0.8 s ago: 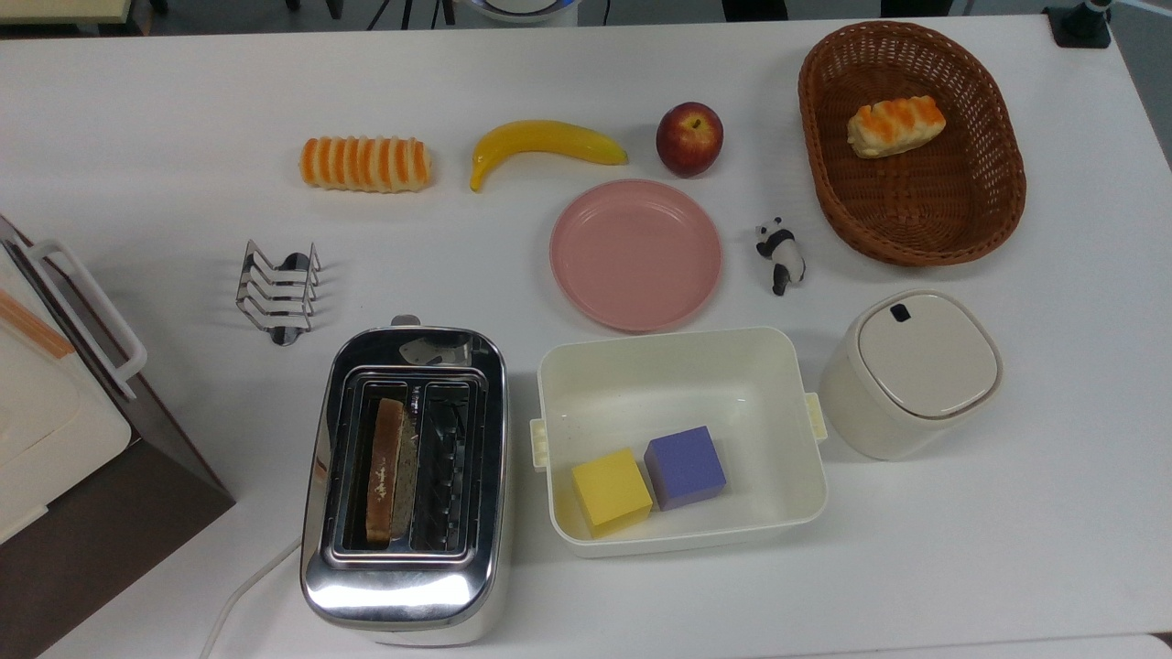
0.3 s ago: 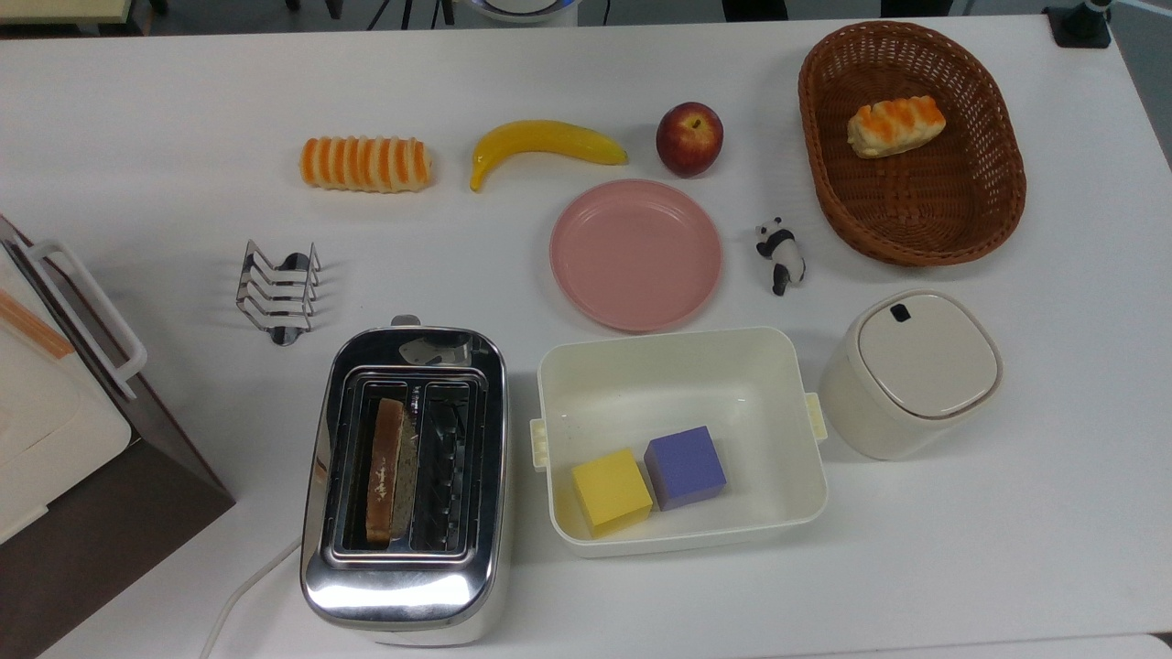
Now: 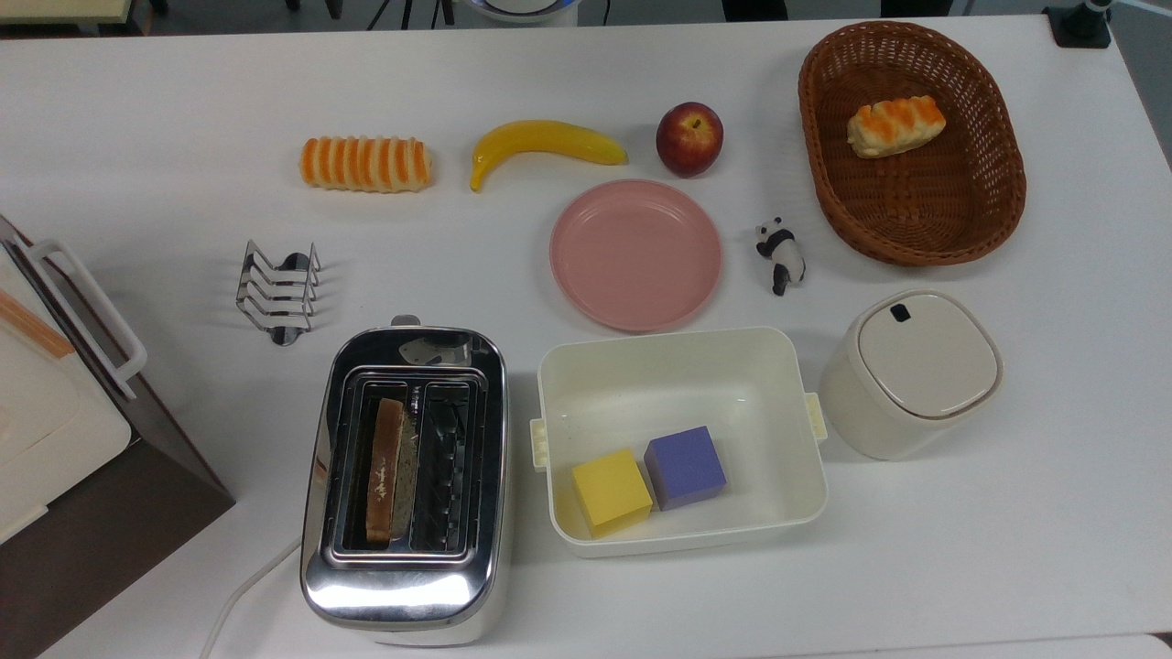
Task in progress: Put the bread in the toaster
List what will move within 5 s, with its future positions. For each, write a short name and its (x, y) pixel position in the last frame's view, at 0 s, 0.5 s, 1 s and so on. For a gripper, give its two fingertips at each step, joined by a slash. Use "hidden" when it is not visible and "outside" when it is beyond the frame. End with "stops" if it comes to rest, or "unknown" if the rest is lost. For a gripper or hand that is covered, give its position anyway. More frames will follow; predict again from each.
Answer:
gripper: (342, 11)/(446, 17) (355, 18)/(458, 22) (347, 74)/(452, 79) (351, 89)/(455, 94) (351, 91)/(455, 95) (317, 132)/(416, 139) (271, 204)/(358, 214) (249, 255)/(332, 266) (236, 259)/(319, 269) (256, 307)/(351, 322) (312, 328)/(418, 343)

